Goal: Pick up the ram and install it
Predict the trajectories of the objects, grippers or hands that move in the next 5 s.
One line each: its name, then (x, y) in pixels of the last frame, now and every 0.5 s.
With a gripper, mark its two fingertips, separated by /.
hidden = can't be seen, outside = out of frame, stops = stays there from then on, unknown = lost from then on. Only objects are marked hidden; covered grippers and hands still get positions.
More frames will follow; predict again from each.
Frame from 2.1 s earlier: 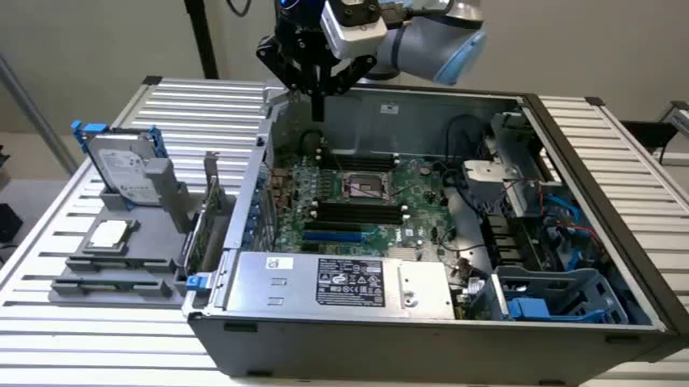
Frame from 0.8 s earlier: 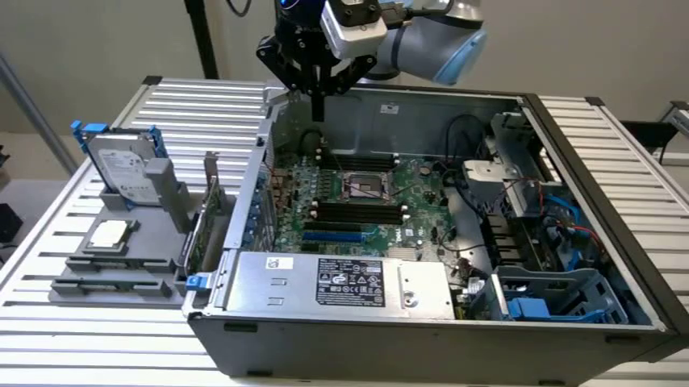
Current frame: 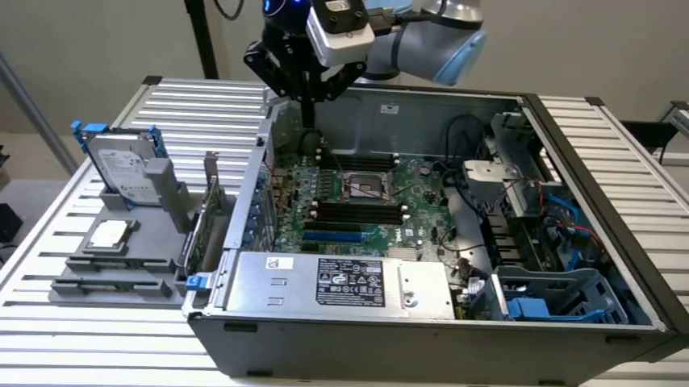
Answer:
gripper: (309, 121)/(308, 121) (294, 126)/(293, 126) (277, 130)/(277, 129) (261, 134)/(261, 134) (245, 138)/(244, 138) (228, 142)/(228, 142) (212, 147)/(211, 146) (195, 151)/(195, 151) (179, 155)/(178, 155) (163, 160)/(162, 160) (146, 164)/(146, 164)

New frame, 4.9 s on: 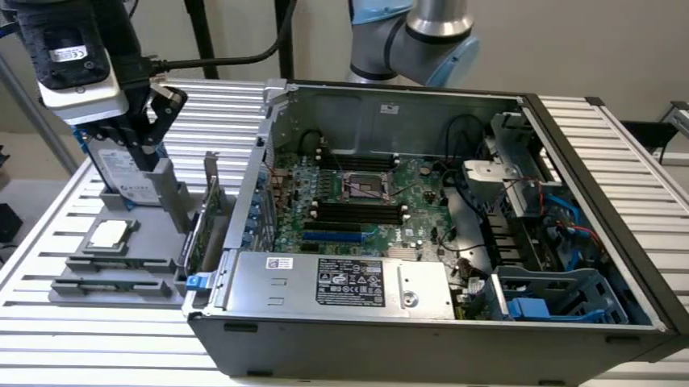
gripper: (150, 163)/(149, 163) (133, 168)/(132, 168) (117, 172)/(116, 172) (100, 177)/(99, 177) (83, 181)/(83, 181) (68, 184)/(67, 184) stops

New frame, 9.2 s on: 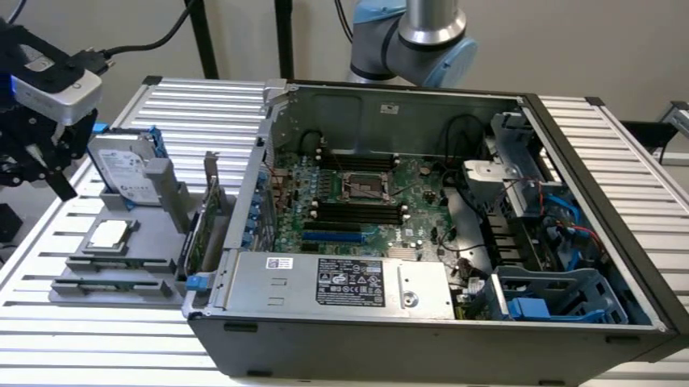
gripper: (68, 192)/(68, 192) (69, 193)/(68, 193) (69, 194)/(69, 195) (70, 196)/(69, 196) (70, 197)/(70, 198) (71, 199)/(70, 199) (72, 201)/(71, 201) (72, 203)/(72, 203) (71, 205)/(70, 207) (73, 201)/(63, 216) (74, 204)/(60, 222)

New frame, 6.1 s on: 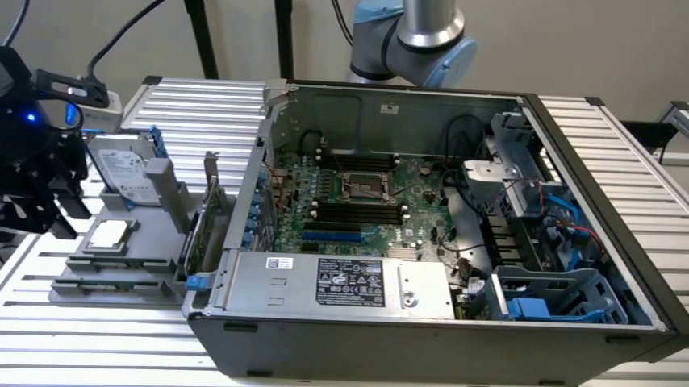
gripper: (80, 215)/(68, 234) (84, 220)/(72, 238) (87, 225)/(76, 243) (90, 230)/(79, 249) (92, 236)/(82, 254) (94, 243)/(85, 261) (97, 249)/(88, 268) (102, 255)/(93, 273) (106, 260)/(98, 278) (109, 264)/(102, 282) (112, 268)/(104, 287)

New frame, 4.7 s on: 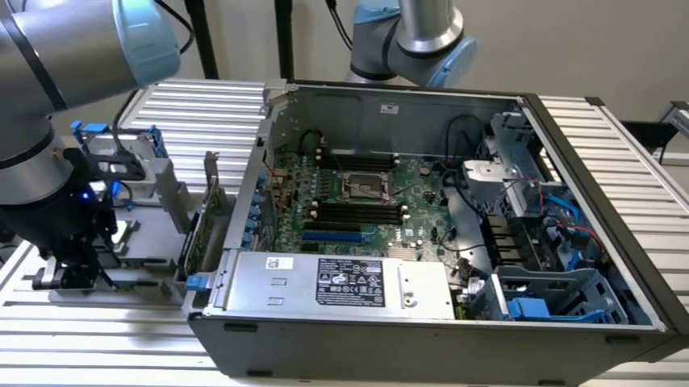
gripper: (110, 266)/(103, 284) (112, 270)/(106, 288) (115, 274)/(108, 292) (117, 276)/(110, 294) (117, 275)/(111, 293) (117, 275)/(110, 292) (116, 278)/(111, 290) stops

